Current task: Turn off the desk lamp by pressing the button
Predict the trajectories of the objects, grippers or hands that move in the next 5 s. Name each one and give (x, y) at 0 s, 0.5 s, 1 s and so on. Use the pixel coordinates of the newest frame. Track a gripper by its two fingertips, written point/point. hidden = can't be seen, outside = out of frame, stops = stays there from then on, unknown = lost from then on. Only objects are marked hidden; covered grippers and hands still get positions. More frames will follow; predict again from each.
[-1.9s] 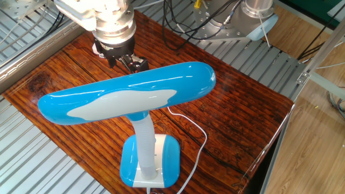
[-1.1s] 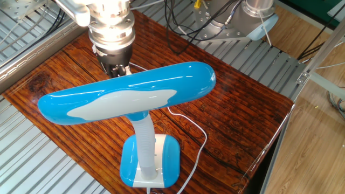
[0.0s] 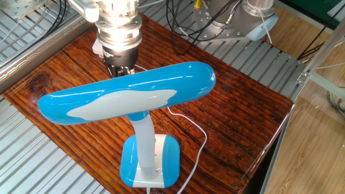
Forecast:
black two-finger robot gripper: (122, 91)/(127, 89) (128, 89)/(133, 88) (134, 90)/(138, 89) (133, 90)/(137, 89) (133, 89)/(138, 88) (136, 88)/(141, 87) (140, 92)/(145, 91) (147, 101)/(151, 100) (148, 106)/(153, 104) (150, 112)/(155, 110) (155, 125)/(160, 123)

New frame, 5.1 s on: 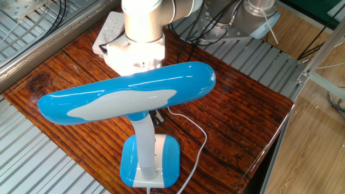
black two-finger robot gripper: (156, 127)/(161, 125) (157, 131)/(162, 129) (158, 135)/(163, 133) (158, 137)/(163, 135) (158, 139)/(163, 137) (157, 140)/(162, 139) (157, 141)/(162, 140) (158, 141)/(163, 139) (158, 140)/(163, 138) (158, 137)/(163, 135) (157, 132)/(162, 130)

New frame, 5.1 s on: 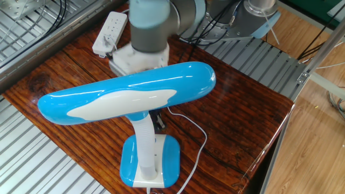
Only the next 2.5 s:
black two-finger robot gripper: (157, 131)/(162, 129) (154, 123)/(158, 121) (149, 113)/(154, 111) (147, 109)/(152, 107) (145, 109)/(150, 108) (143, 110)/(148, 109)

